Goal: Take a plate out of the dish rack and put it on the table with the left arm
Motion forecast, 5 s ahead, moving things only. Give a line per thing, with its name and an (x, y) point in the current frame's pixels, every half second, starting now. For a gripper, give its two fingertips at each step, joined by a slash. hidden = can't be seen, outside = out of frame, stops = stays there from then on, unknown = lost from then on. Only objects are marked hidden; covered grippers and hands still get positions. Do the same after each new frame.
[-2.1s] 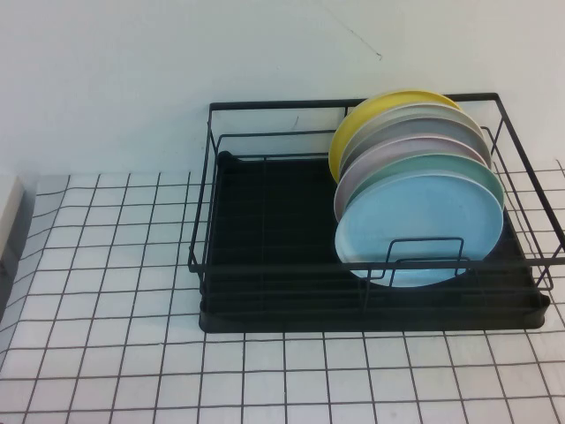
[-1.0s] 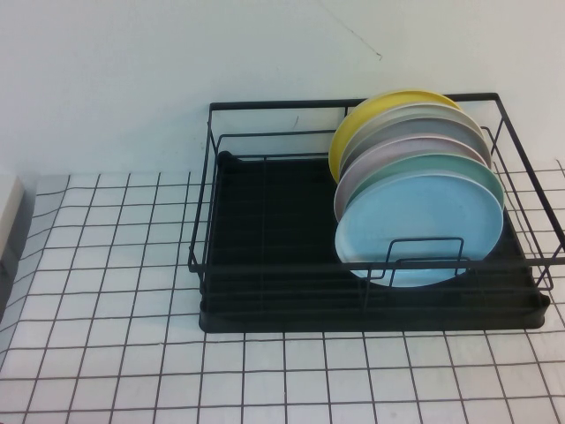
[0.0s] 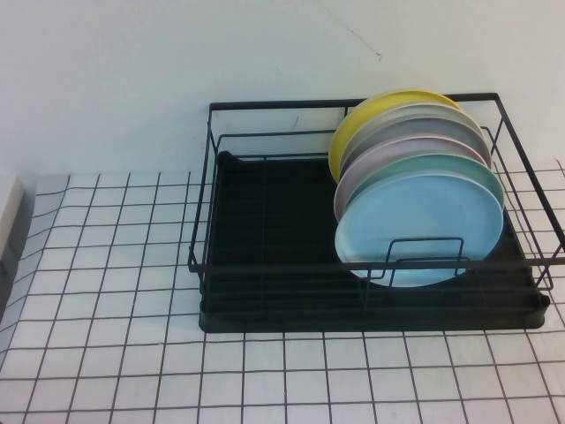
light blue plate: (418, 230) (418, 230) (418, 230) (418, 230) (418, 230) (418, 230) (416, 227) (412, 224) (406, 208) (389, 138) (371, 68)
black robot gripper: outside outside outside outside (166, 159)/(143, 221) (317, 174)/(332, 213) (349, 180)/(367, 206) (352, 185)/(364, 199) (347, 176)/(354, 181) (310, 113)/(317, 117) (273, 50)/(281, 52)

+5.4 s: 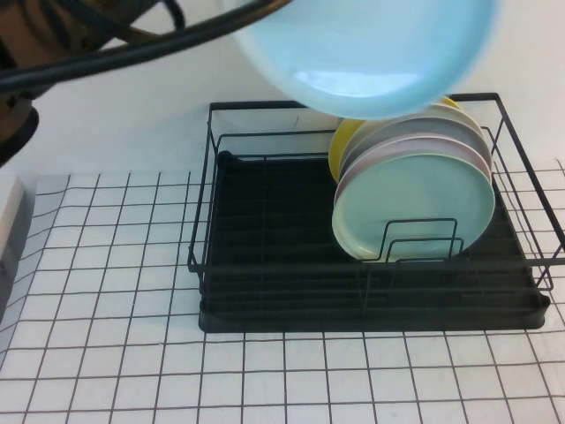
light blue plate: (358, 12) (512, 223) (384, 355) (357, 379) (370, 383) (378, 388) (382, 393) (385, 397) stops
black robot gripper: (243, 0)/(252, 0) (413, 99)/(418, 115) (313, 278)/(319, 287) (302, 320)/(307, 330) (308, 332)/(315, 343) (310, 303)/(319, 312) (310, 244)/(321, 253) (282, 187)/(295, 194) (146, 130)/(162, 138) outside outside

